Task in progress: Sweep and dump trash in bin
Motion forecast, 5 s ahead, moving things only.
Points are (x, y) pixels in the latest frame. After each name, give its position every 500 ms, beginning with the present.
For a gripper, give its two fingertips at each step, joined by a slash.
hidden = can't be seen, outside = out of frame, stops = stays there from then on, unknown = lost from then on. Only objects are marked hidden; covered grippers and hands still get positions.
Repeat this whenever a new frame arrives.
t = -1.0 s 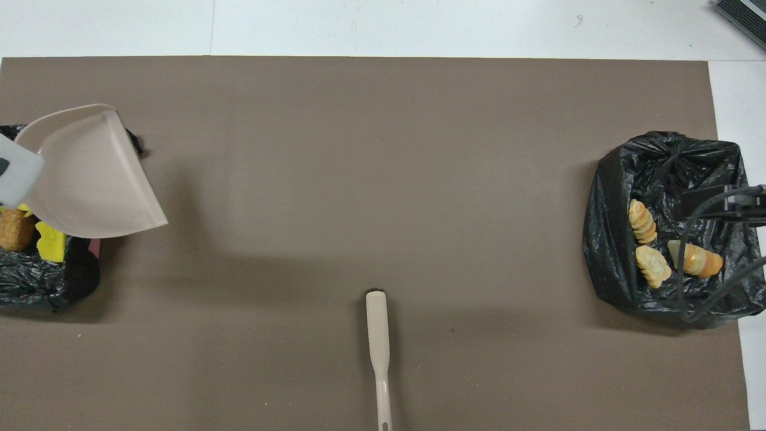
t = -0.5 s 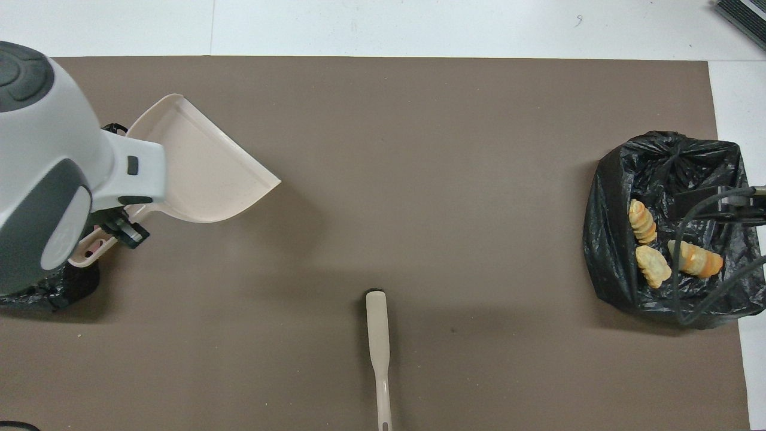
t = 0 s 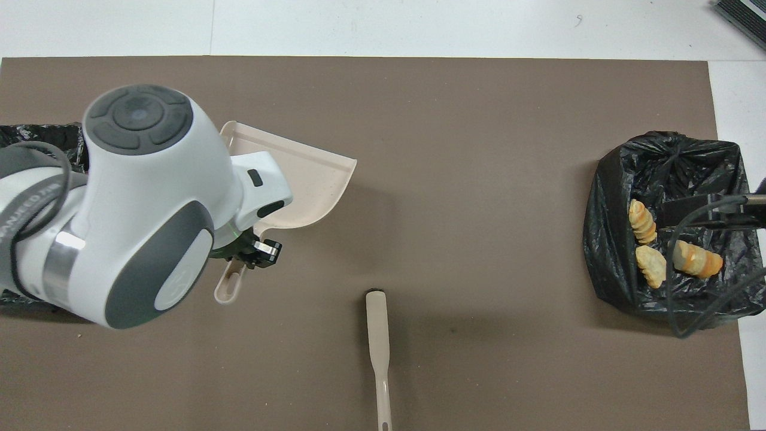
beige dustpan: (283, 182) (332, 191) (361, 191) (371, 192) stops
robot's left gripper: (249, 260)/(231, 254) (330, 253)/(314, 251) (363, 245)/(348, 243) (380, 236)/(342, 234) (303, 187)/(252, 190) (209, 170)/(157, 173) (126, 177)/(71, 174) (59, 193)/outside (44, 202)/outside (47, 207)/outside (69, 204)/(2, 196)

